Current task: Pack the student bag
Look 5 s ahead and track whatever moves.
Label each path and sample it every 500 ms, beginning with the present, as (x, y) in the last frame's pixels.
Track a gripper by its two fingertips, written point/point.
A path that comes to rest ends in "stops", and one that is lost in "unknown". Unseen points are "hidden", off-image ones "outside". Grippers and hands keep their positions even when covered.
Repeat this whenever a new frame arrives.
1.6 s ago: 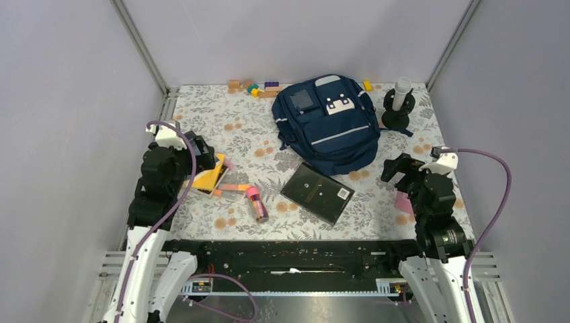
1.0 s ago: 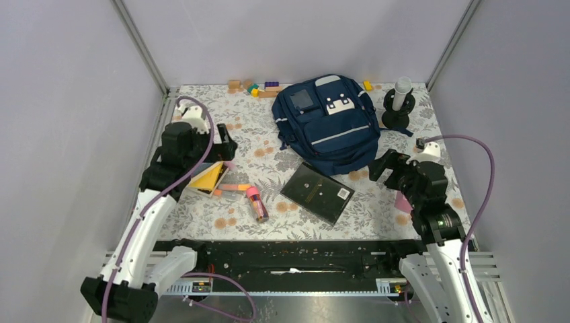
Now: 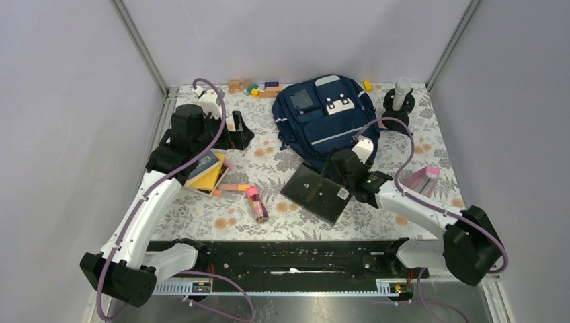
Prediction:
navy blue backpack: (326, 124) (326, 123) (327, 122) (327, 125) (330, 146) stops
robot's left gripper: (228, 131)/(253, 134) (229, 132)/(254, 134) (230, 132)/(255, 134) (233, 133)/(257, 136) (250, 146)/(273, 150) (273, 174)/(291, 181) (284, 173)/(300, 179) (288, 173)/(300, 179) (290, 179)/(298, 185) (286, 172)/(297, 179) (293, 175)/(298, 179)
robot's right gripper: (326, 167)/(349, 175) (332, 166)/(355, 173) (341, 163)/(343, 164) (341, 157)/(342, 157) (350, 190)/(351, 190) (344, 190)/(364, 192) stops

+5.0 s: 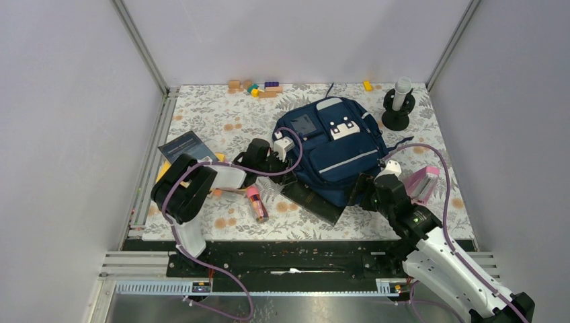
navy blue backpack: (330, 150) (328, 151) (325, 152) (322, 154) (319, 154) (317, 155) (315, 156) (315, 156) (313, 157) stops
robot's left gripper: (293, 176)/(297, 179) (294, 175)/(295, 176) (292, 182)/(293, 182) (288, 185)/(288, 185) (284, 188)/(285, 188) (285, 189)/(286, 189) (291, 193)/(292, 193) (299, 197)/(299, 197) (311, 201)/(311, 201) (322, 208)/(322, 208) (317, 202)/(335, 217)
robot's right gripper: (345, 192)/(366, 196) (345, 196)/(365, 199) (342, 193)/(361, 197) (337, 191)/(355, 197) (344, 193)/(359, 204) (348, 197)/(348, 198) stops

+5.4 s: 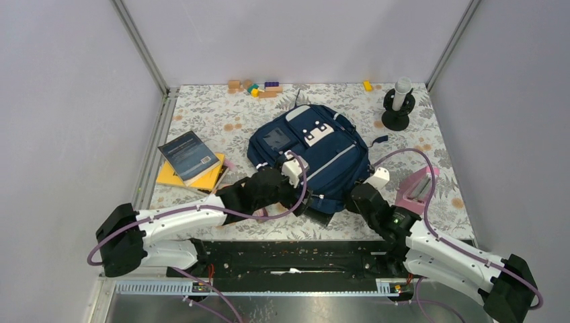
navy blue backpack: (310, 157) (310, 159) (310, 160) (309, 160) (309, 161) (309, 161) (307, 159) (299, 153) (290, 151) (293, 155) (296, 158)
robot's left gripper: (294, 181)/(313, 200) (288, 182)/(300, 205) (297, 196)/(297, 197) (297, 196)/(298, 197) (296, 196)/(296, 196) (295, 195)/(296, 196) (295, 195)/(295, 196) (282, 183)/(282, 184) (270, 176)/(280, 185) (305, 179)/(315, 198) (319, 186)/(327, 205)
robot's right gripper: (344, 194)/(346, 194) (345, 195)/(346, 195) (340, 196)/(359, 198) (331, 196)/(346, 195) (319, 205)/(331, 203) (318, 203)/(328, 202) (327, 201)/(327, 201) (336, 193)/(336, 193) (336, 196)/(336, 196) (338, 198)/(338, 198) (340, 199)/(340, 199)

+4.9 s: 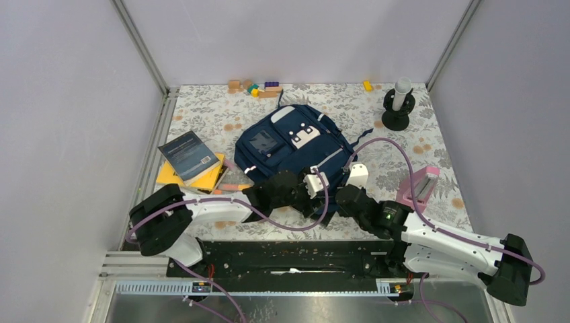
navy blue backpack: (296, 158) (296, 159) (293, 160) (291, 160) (289, 159) (288, 159) (287, 159) (285, 159) (279, 160) (277, 161) (275, 161)
robot's left gripper: (317, 186)/(325, 205) (327, 201)/(328, 202) (319, 203)/(319, 203) (308, 199)/(309, 199) (295, 189)/(295, 190) (299, 179)/(312, 200) (312, 179)/(322, 194) (313, 189)/(314, 189) (294, 194)/(295, 194) (287, 190)/(288, 190) (285, 190)/(285, 191)
robot's right gripper: (341, 199)/(341, 199) (340, 199)/(340, 199) (337, 198)/(337, 198) (346, 187)/(346, 187) (345, 179)/(345, 179) (339, 183)/(339, 183) (337, 184)/(337, 184) (338, 184)/(345, 183) (320, 193)/(336, 183) (309, 198)/(321, 187) (305, 193)/(313, 186)

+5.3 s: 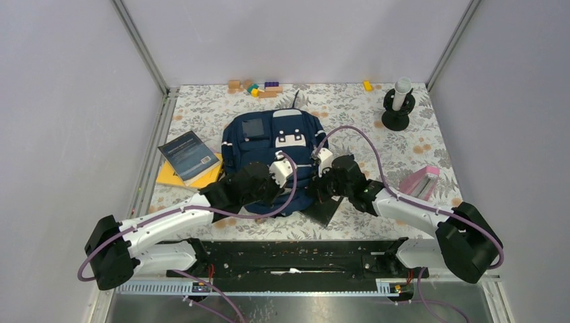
navy blue backpack: (273, 161) (273, 162) (272, 163) (272, 163) (272, 164) (271, 159) (268, 148) (266, 138) stops
black notebook: (310, 195) (310, 195) (310, 195) (310, 195) (310, 195) (310, 196) (309, 196) (308, 197) (301, 201) stops
robot's left gripper: (284, 189)/(284, 189) (280, 185)/(281, 185) (274, 181)/(274, 181) (270, 175)/(270, 175) (271, 170)/(271, 170) (262, 157)/(262, 157) (264, 144)/(264, 145) (267, 134)/(272, 136) (268, 156)/(290, 163) (273, 201)/(294, 199) (276, 208)/(296, 205)
robot's right gripper: (306, 191)/(307, 191) (317, 183)/(317, 183) (321, 173)/(321, 173) (323, 163)/(323, 163) (323, 163)/(346, 157) (340, 179)/(364, 178) (329, 184)/(350, 186) (316, 191)/(335, 191) (312, 210)/(332, 210) (320, 198)/(340, 202) (310, 193)/(325, 197)

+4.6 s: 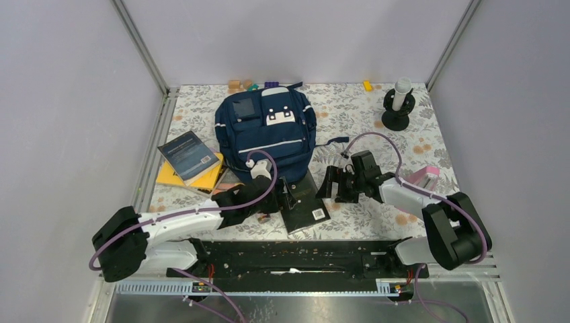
robot's left gripper: (276, 203)/(295, 200) (276, 209)/(297, 205) (281, 210)/(295, 209) (283, 210)/(293, 209) (283, 209)/(292, 209) (281, 210)/(291, 210) (280, 211)/(289, 212) (278, 212)/(287, 212) (276, 213)/(294, 215) (277, 218)/(297, 225) (293, 213)/(309, 225)
robot's right gripper: (317, 196)/(335, 200) (309, 194)/(324, 197) (307, 196)/(321, 199) (310, 200)/(324, 207) (312, 196)/(323, 204) (311, 201)/(321, 208) (311, 205)/(320, 210) (309, 206)/(318, 209) (308, 203)/(316, 205) (306, 198)/(314, 201) (299, 198)/(304, 199)

